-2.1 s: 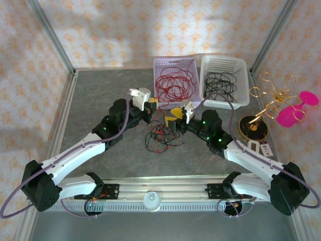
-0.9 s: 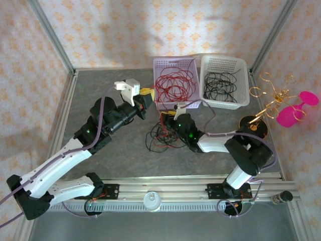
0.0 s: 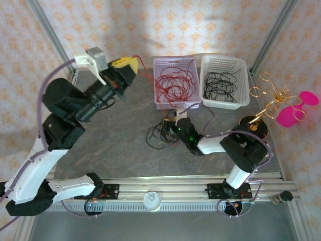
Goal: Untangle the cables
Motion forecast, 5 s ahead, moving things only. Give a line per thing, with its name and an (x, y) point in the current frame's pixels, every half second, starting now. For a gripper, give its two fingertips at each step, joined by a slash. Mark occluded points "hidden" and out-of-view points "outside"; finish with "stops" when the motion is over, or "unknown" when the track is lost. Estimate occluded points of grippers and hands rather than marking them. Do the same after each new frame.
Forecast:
red cable: (157, 94) (153, 82) (153, 83) (157, 96) (160, 109) (163, 122) (167, 124) (171, 127) (173, 128) (172, 128) (163, 124)
black cable: (163, 133) (167, 128) (169, 127) stops
robot's left gripper: (135, 59)/(135, 59) (128, 44)/(128, 44) (132, 39)/(132, 39) (136, 42)/(136, 42) (123, 70)/(124, 70) (130, 117)/(141, 121) (132, 119)/(149, 124) (175, 121)/(183, 131) (179, 112)/(188, 120) (187, 113)/(187, 113) (170, 82)/(170, 82)
robot's right gripper: (166, 120)/(175, 118) (174, 123)/(183, 122) (175, 114)/(187, 109) (161, 116)/(169, 108) (166, 103)/(166, 103) (173, 88)/(173, 88) (172, 85)/(172, 85) (172, 86)/(172, 86) (172, 88)/(173, 88) (175, 90)/(180, 88) (171, 111)/(177, 110)

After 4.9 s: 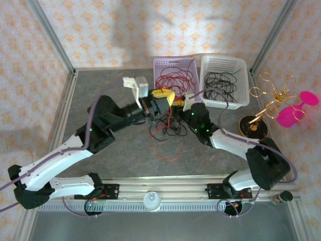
red cable: (166, 131) (151, 98) (144, 82) (153, 81) (168, 81) (174, 83) (180, 85) stops
robot's left gripper: (174, 93)/(174, 93) (157, 34)/(157, 34) (153, 17)/(153, 17) (171, 12)/(172, 12) (186, 34)/(186, 34) (185, 47)/(185, 47) (176, 69)/(183, 68) (169, 75)/(178, 73) (155, 79)/(164, 78) (145, 104)/(154, 104) (146, 106)/(155, 106)
robot's right gripper: (170, 104)/(176, 103) (174, 118)/(180, 118) (178, 109)/(188, 108) (191, 108)/(203, 109) (200, 103)/(210, 105) (197, 109)/(206, 110) (188, 123)/(196, 124) (190, 122)/(199, 123) (204, 88)/(211, 92) (197, 65)/(204, 67) (198, 67)/(198, 67)

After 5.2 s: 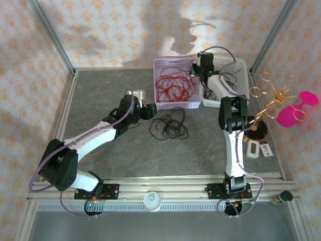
black cable: (170, 126) (170, 126) (170, 126) (170, 126) (170, 126) (170, 126) (170, 126) (170, 126) (170, 125) (160, 124) (152, 125)
robot's left gripper: (146, 107)/(155, 107) (146, 107)/(155, 107) (144, 108)/(153, 108) (141, 112)/(151, 112) (140, 125)/(148, 124) (144, 126)/(152, 126) (147, 125)/(154, 125) (150, 124)/(154, 124) (146, 124)/(146, 124) (141, 115)/(141, 115) (146, 107)/(146, 107)
robot's right gripper: (193, 68)/(193, 68) (168, 81)/(168, 81) (164, 81)/(169, 81) (167, 66)/(175, 66) (185, 101)/(191, 101) (191, 114)/(198, 114) (190, 116)/(197, 116) (190, 116)/(197, 116) (192, 112)/(198, 112) (189, 110)/(195, 110) (161, 115)/(166, 109)

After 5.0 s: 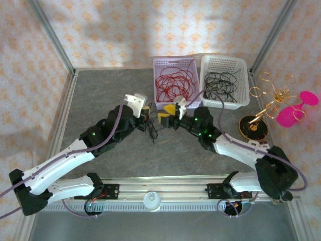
black cable: (151, 125) (146, 128) (140, 131) (139, 131) (139, 131) (139, 130) (138, 129) (136, 126) stops
robot's left gripper: (147, 107)/(147, 107) (151, 106)/(151, 106) (132, 102)/(141, 104) (106, 122)/(115, 119) (106, 126)/(115, 124) (112, 123)/(115, 123) (117, 108)/(117, 108) (127, 100)/(127, 100) (104, 116)/(113, 113) (105, 120)/(114, 116) (106, 117)/(113, 114)
robot's right gripper: (159, 115)/(164, 108) (145, 107)/(151, 102) (146, 108)/(151, 105) (155, 113)/(161, 111) (159, 117)/(165, 114) (160, 118)/(166, 115) (160, 118)/(167, 114) (143, 120)/(148, 113) (143, 118)/(149, 113) (147, 120)/(153, 115) (149, 122)/(155, 117)

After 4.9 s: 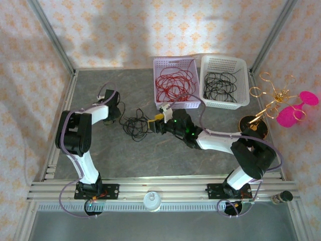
black cable: (135, 125) (135, 125) (135, 125) (135, 125) (135, 124) (135, 124) (135, 124) (135, 124) (135, 124) (135, 124) (143, 125)
robot's left gripper: (106, 116)/(114, 113) (107, 120)/(115, 117) (110, 122)/(115, 119) (113, 123)/(113, 123) (107, 108)/(108, 108) (105, 106)/(105, 106) (94, 122)/(103, 117) (102, 127)/(111, 123) (106, 125)/(115, 121) (110, 124)/(119, 120) (128, 112)/(138, 113)
robot's right gripper: (149, 122)/(155, 117) (149, 122)/(155, 117) (150, 123)/(156, 119) (150, 123)/(156, 119) (149, 122)/(155, 118) (128, 104)/(134, 99) (121, 101)/(128, 98) (137, 110)/(144, 107) (151, 125)/(159, 124) (152, 122)/(153, 122) (153, 101)/(153, 101)

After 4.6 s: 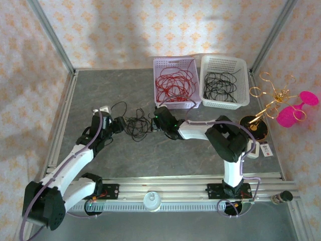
black cable: (135, 124) (145, 125) (154, 127) (157, 126) (154, 127) (150, 123) (146, 115) (143, 108) (141, 104) stops
robot's left gripper: (113, 123)/(122, 120) (135, 109)/(144, 112) (157, 104)/(165, 113) (167, 102)/(167, 102) (160, 87)/(160, 87) (157, 78)/(157, 78) (150, 62)/(150, 62) (123, 28)/(123, 28) outside outside outside
robot's right gripper: (153, 121)/(153, 121) (153, 100)/(153, 100) (160, 87)/(160, 87) (162, 78)/(169, 76) (171, 106)/(178, 101) (147, 116)/(152, 108) (147, 117)/(148, 115) (150, 122)/(152, 121) (153, 125)/(155, 124) (154, 128)/(160, 124) (151, 123)/(158, 114)

